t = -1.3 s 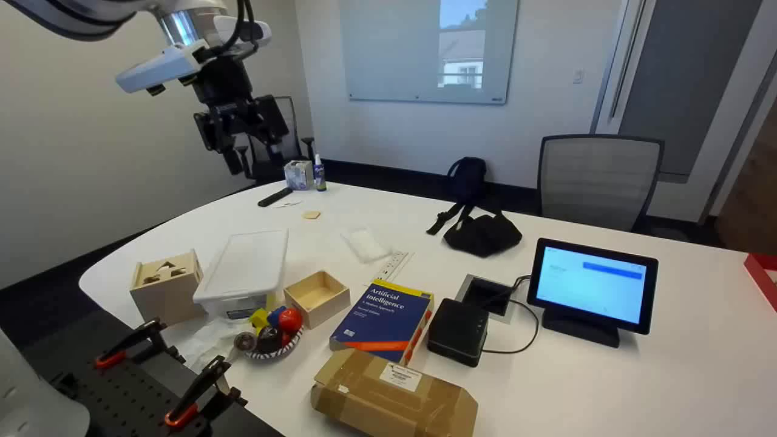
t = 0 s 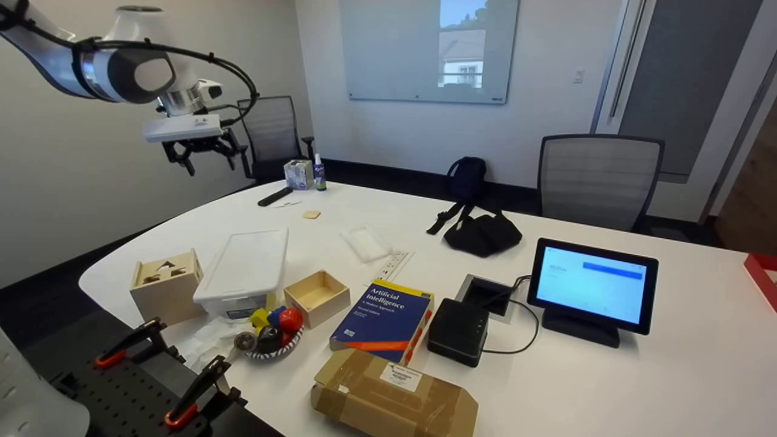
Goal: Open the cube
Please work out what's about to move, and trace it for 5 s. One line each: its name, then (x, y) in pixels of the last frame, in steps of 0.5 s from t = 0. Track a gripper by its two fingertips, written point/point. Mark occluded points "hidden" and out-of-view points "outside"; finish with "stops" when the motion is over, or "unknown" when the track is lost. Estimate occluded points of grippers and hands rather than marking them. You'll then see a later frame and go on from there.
gripper: (233, 168)/(196, 174) (195, 205)/(156, 208) (182, 237)/(142, 235) (173, 251)/(133, 245) (169, 260)/(130, 251) (174, 267)/(135, 260) (180, 267)/(142, 262) (179, 269)/(142, 263) (178, 269)/(140, 264) (173, 270)/(134, 266) (175, 270)/(135, 269)

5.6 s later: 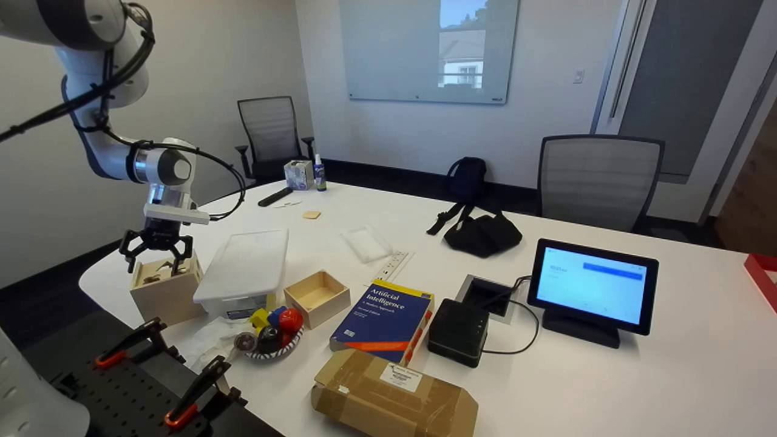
gripper: (173, 273)/(134, 273) (175, 275)/(135, 275) (176, 273)/(138, 274) (176, 270)/(139, 271) (176, 267)/(139, 268) (175, 264)/(139, 266) (175, 262)/(141, 265) (175, 258)/(142, 262) (177, 255)/(144, 260) (177, 255)/(145, 260) (183, 248)/(152, 255)

